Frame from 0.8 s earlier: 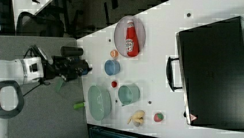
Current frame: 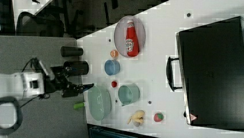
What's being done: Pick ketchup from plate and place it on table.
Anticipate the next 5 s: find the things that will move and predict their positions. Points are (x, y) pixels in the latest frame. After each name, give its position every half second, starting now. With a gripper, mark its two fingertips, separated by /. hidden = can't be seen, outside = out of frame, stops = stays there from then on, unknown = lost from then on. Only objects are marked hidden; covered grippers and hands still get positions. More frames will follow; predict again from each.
red ketchup bottle: (132, 40) (132, 40) (132, 40) (132, 40) (132, 40) (131, 39) (130, 37) (129, 36) (116, 34) (109, 39) (112, 58)
robot gripper: (94, 84)/(91, 86) (111, 76)/(104, 71) (121, 66)/(113, 59) (127, 53)/(121, 49) (133, 41)/(128, 40) (134, 41)/(130, 39) (136, 40)/(133, 39) (137, 40)/(135, 39) (124, 38)/(122, 37) (118, 44)/(115, 43) (122, 63)/(119, 61)

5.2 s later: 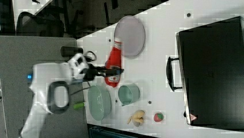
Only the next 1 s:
red ketchup bottle: (114, 66) (135, 74) (145, 79)
robot gripper: (124, 71)/(120, 69) (142, 80)/(139, 78) (150, 84)/(147, 82)

